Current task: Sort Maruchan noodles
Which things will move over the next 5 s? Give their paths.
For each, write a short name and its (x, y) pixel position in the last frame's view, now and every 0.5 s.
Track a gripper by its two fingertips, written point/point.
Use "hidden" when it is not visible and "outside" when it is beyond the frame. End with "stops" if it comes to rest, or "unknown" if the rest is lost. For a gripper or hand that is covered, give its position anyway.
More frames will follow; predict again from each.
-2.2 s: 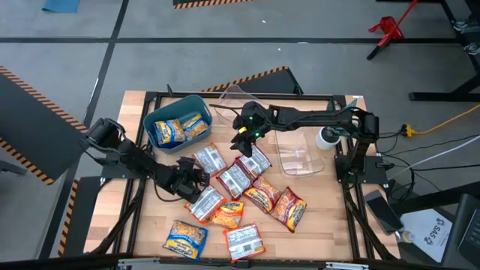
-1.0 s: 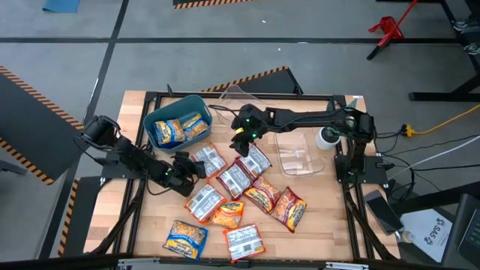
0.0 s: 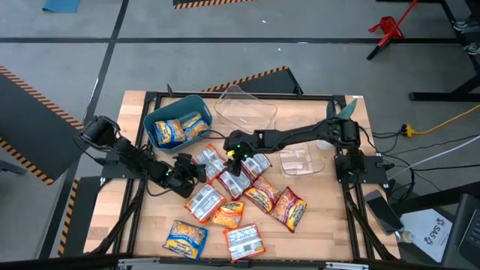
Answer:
orange ramen packet: (210, 162) (209, 163) (209, 164) (209, 166) (209, 167) (216, 155) (232, 125) (246, 102) (247, 111) (249, 119) (250, 126)
robot's right gripper: (223, 164)/(226, 155) (219, 170)/(226, 158) (213, 170)/(220, 159) (209, 170)/(215, 162) (211, 170)/(213, 168) (212, 165)/(213, 163) (228, 126)/(229, 123) (254, 106)/(255, 103) (256, 114)/(256, 111) (255, 122)/(255, 112) (241, 125)/(242, 113)

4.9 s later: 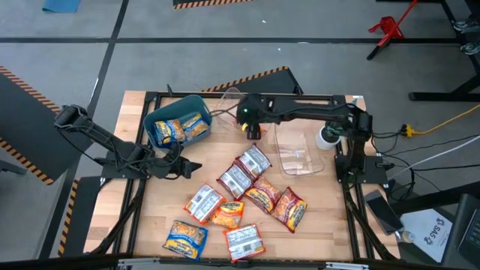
orange ramen packet: (205, 204) (205, 204) (205, 204) (205, 204) (207, 203) (210, 191) (208, 177) (205, 172) stops
dark red ramen packet: (235, 180) (235, 180) (235, 180) (235, 180) (236, 180) (238, 176) (240, 172) stops
robot's left gripper: (202, 166)/(202, 166) (202, 163)/(202, 163) (203, 186)/(203, 186) (199, 203)/(199, 203) (197, 205)/(197, 205) (200, 191)/(200, 191) (199, 175)/(199, 175) (196, 179)/(196, 179) stops
robot's right gripper: (244, 124)/(245, 112) (244, 129)/(245, 122) (238, 135)/(237, 130) (230, 176)/(226, 170) (219, 189)/(213, 178) (219, 182)/(215, 169) (218, 176)/(216, 163) (217, 175)/(215, 163) (213, 159)/(218, 149) (205, 169)/(211, 162) (207, 173)/(210, 169)

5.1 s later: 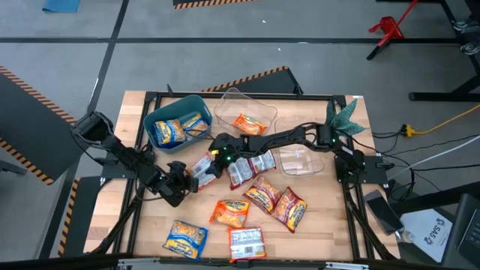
orange ramen packet: (203, 172) (208, 159) (223, 126) (237, 109) (240, 118) (235, 119) stops
robot's right gripper: (206, 174)/(208, 170) (208, 168)/(209, 165) (227, 116)/(229, 112) (243, 108)/(244, 103) (243, 112)/(244, 108) (234, 118)/(237, 103) (235, 124)/(236, 116) (239, 128)/(239, 127) (239, 132)/(239, 132) (245, 140)/(245, 140) (248, 136)/(248, 136)

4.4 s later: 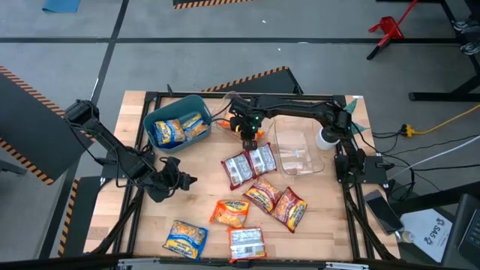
robot's left gripper: (198, 180)/(198, 180) (198, 180)/(198, 180) (198, 180)/(198, 180) (213, 162)/(213, 162) (231, 164)/(231, 164) (227, 174)/(227, 174) (229, 182)/(229, 182) (231, 164)/(231, 164) (225, 175)/(225, 175) stops
robot's right gripper: (244, 141)/(244, 141) (248, 137)/(248, 137) (253, 133)/(253, 133) (257, 120)/(257, 120) (281, 152)/(281, 149) (254, 171)/(258, 163) (247, 172)/(252, 166) (247, 171)/(252, 164) (246, 168)/(252, 162) (234, 169)/(241, 162) (230, 168)/(237, 161)

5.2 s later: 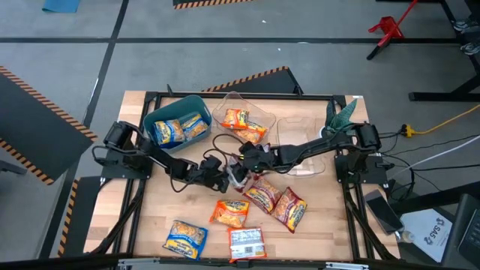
dark red ramen packet: (240, 173) (240, 173) (239, 174) (239, 172) (258, 151) (291, 135) (298, 151) (299, 160) (300, 160) (299, 155) (297, 154)
robot's right gripper: (231, 168)/(238, 160) (235, 162)/(243, 153) (235, 172)/(242, 164) (235, 179)/(239, 175) (247, 155)/(249, 152) (302, 130)/(304, 126) (299, 156)/(300, 151) (298, 164)/(298, 160) (300, 169)/(299, 158) (294, 163)/(294, 151) (282, 161)/(282, 151)

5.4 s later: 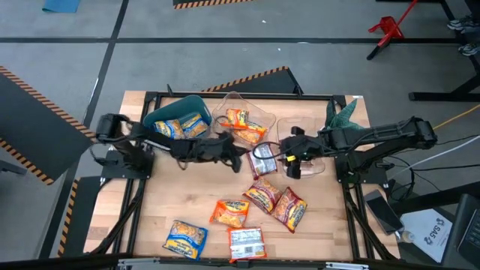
dark red ramen packet: (262, 160) (262, 160) (263, 160) (263, 160) (262, 162) (260, 165) (255, 167) (250, 169) (246, 170) (241, 171) (240, 172)
robot's left gripper: (248, 151)/(248, 151) (254, 162)/(254, 162) (248, 170)/(248, 170) (257, 160)/(257, 160) (254, 168)/(254, 168) (250, 173)/(250, 173) (247, 177)/(247, 177) (241, 177)/(241, 177) (239, 172)/(239, 172) (232, 170)/(232, 170) (225, 173)/(225, 173)
robot's right gripper: (278, 160)/(279, 149) (277, 158)/(280, 149) (275, 156)/(279, 147) (274, 156)/(278, 147) (274, 156)/(278, 148) (269, 160)/(273, 152) (268, 159)/(273, 151) (268, 156)/(273, 149) (267, 156)/(272, 148) (267, 155)/(272, 148) (263, 157)/(268, 150)

